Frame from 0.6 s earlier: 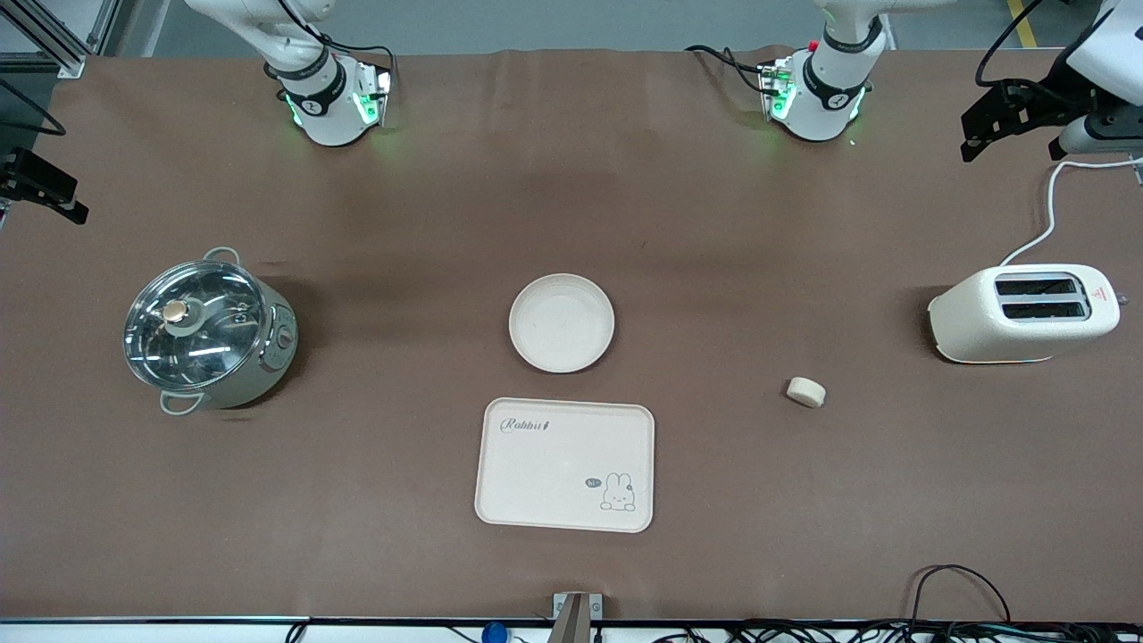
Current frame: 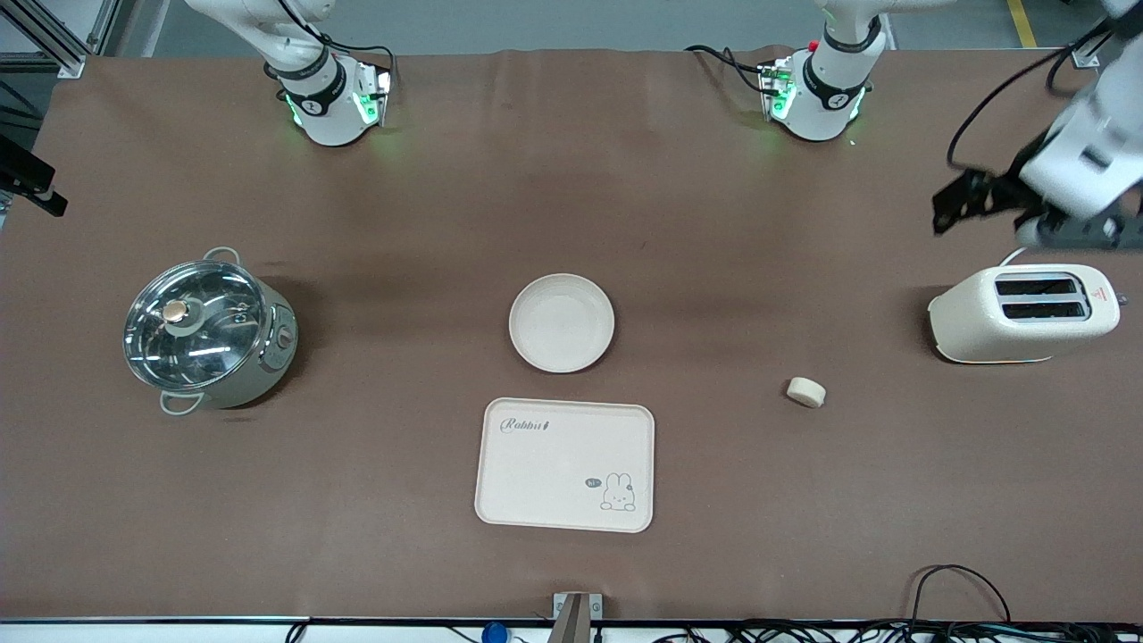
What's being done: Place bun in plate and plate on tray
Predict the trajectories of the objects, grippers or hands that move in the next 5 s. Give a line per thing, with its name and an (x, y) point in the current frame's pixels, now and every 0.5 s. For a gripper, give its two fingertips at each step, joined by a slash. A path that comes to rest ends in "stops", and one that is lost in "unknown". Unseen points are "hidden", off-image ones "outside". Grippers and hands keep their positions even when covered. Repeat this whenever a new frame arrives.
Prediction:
round cream plate: (561, 323) (561, 323) (561, 323) (561, 323) (564, 322) (576, 317) (579, 321) (580, 321) (587, 318) (602, 340) (587, 396)
small white bun: (805, 391) (805, 391) (805, 391) (798, 390) (759, 380) (654, 350) hidden hidden (612, 306) (623, 315) (601, 368)
robot's left gripper: (940, 225)/(1016, 225) (861, 361)/(915, 350) (808, 399)/(845, 371) (799, 404)/(828, 377) (759, 394)/(765, 387) (617, 345)/(625, 338) (592, 338)/(611, 322) (600, 370)/(635, 339) (802, 363)/(855, 331) (959, 249)/(1040, 237) (982, 161)/(1064, 158)
robot's right gripper: outside/(64, 212) (153, 308)/(209, 301) (346, 383)/(390, 382) (443, 362)/(485, 360) (471, 343)/(511, 342) (486, 332)/(526, 327) (496, 316)/(536, 311) (517, 317)/(542, 314) (536, 317)/(537, 317) (549, 339)/(550, 339) (538, 386)/(540, 386)

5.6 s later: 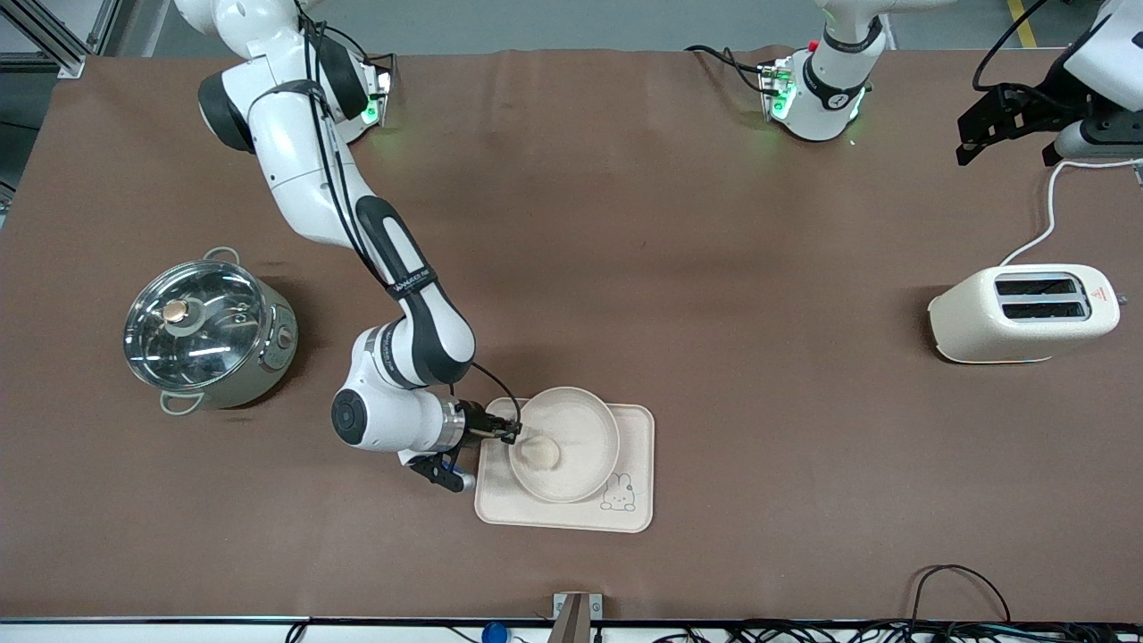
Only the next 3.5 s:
small white bun: (539, 454) (529, 470) (520, 480) stops
robot's left gripper: (962, 160)/(1042, 160) (963, 173)/(1042, 173) (968, 176)/(1047, 176) (968, 182)/(1047, 182) (970, 187)/(1048, 187) (974, 186)/(1053, 185) (974, 185)/(1053, 184) (958, 179)/(1038, 181)
robot's right gripper: (517, 428)/(519, 428) (516, 431)/(518, 432) (508, 439)/(511, 440) (499, 442)/(525, 456) (415, 445)/(459, 461) (196, 371)/(254, 379) (77, 231)/(142, 243) (8, 148)/(75, 167)

